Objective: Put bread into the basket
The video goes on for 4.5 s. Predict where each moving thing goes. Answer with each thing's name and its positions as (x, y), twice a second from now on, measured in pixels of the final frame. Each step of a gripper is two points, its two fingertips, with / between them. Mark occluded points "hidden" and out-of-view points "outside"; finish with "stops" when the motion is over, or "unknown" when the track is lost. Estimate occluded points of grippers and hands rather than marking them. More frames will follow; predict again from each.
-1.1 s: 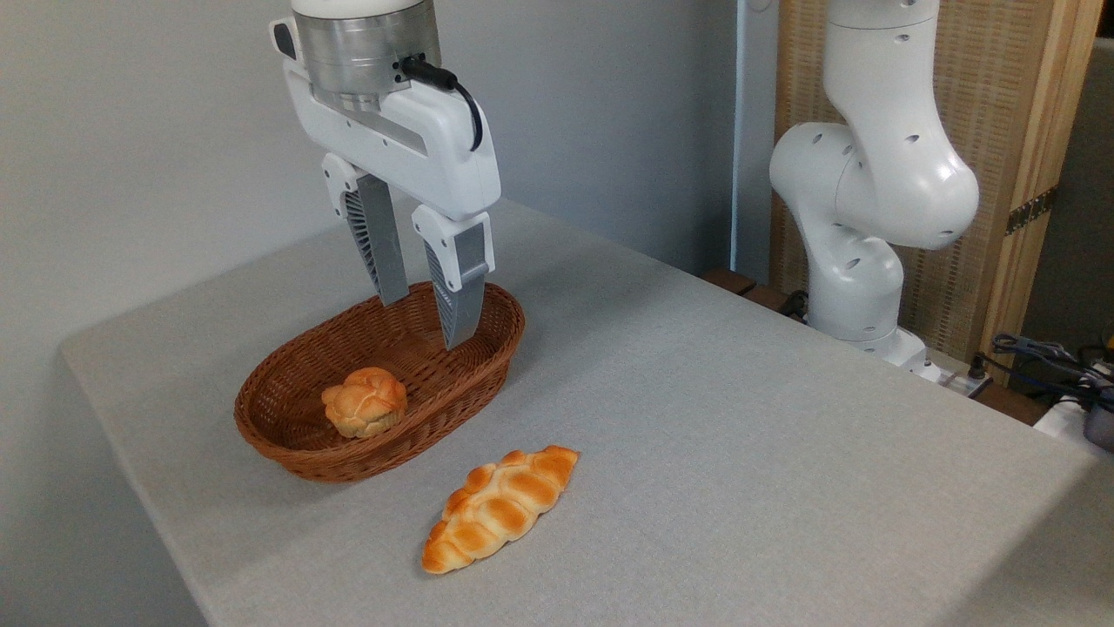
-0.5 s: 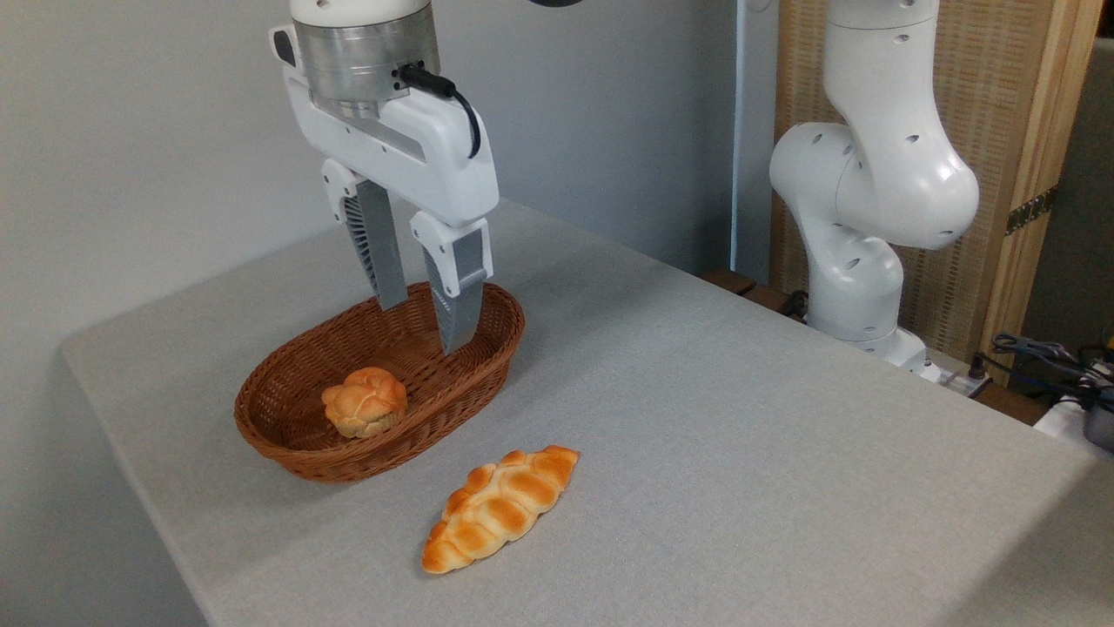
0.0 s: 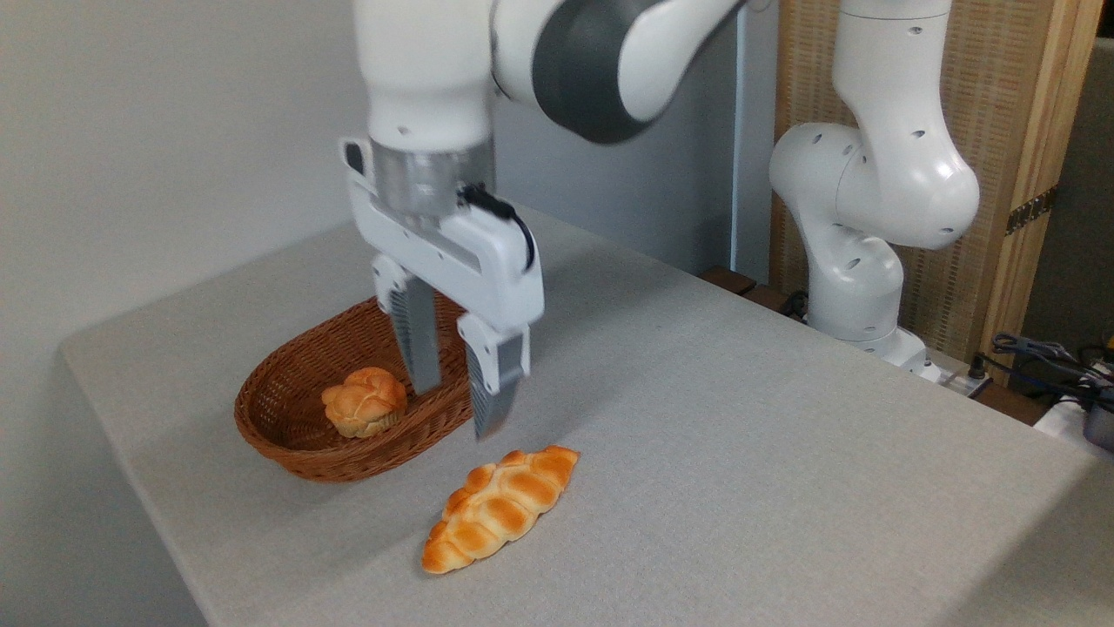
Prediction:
long braided bread: (500, 509) (495, 503) (494, 502) (491, 482) (475, 383) (450, 322) (414, 317) (423, 354) stops
robot gripper: (425, 392)/(487, 435) (465, 473)/(518, 517) (475, 491)/(517, 527) (473, 474)/(506, 500) (456, 377)/(484, 399) (432, 317)/(458, 336) (399, 313)/(423, 331) (389, 298)/(438, 331) (413, 284)/(470, 324) (409, 279)/(468, 322)

